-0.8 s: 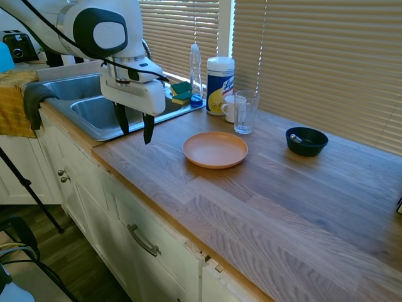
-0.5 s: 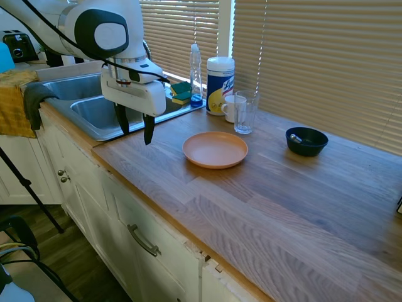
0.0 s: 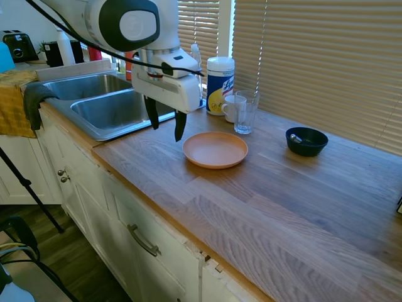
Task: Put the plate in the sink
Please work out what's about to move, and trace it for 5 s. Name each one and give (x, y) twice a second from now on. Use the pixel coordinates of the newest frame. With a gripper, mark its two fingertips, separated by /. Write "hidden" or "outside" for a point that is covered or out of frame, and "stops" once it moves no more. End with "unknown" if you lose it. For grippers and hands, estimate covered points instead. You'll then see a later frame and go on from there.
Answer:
orange plate: (215, 150) (215, 150) (215, 150) (215, 150) (215, 150) (212, 149) (208, 148) (203, 147) (187, 133) (151, 107) (125, 95)
robot gripper: (156, 129)/(177, 141) (191, 139)/(214, 154) (219, 152)/(242, 169) (218, 151)/(241, 168) (219, 152)/(239, 167) (223, 156)/(237, 165) (225, 158)/(232, 163) (224, 157)/(226, 161) (209, 140)/(210, 145) (171, 113)/(173, 118) (143, 97)/(145, 103)

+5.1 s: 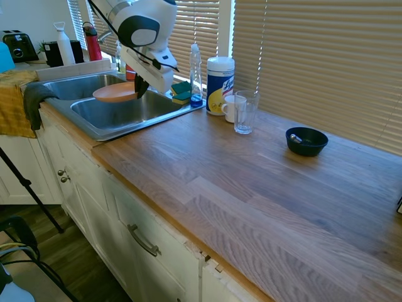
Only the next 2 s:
orange plate: (118, 92) (122, 108) (126, 121) hidden hidden
robot gripper: (136, 93)/(138, 99) (137, 106)/(138, 112) (139, 118)/(141, 123) (138, 114)/(144, 119) (138, 109)/(146, 116)

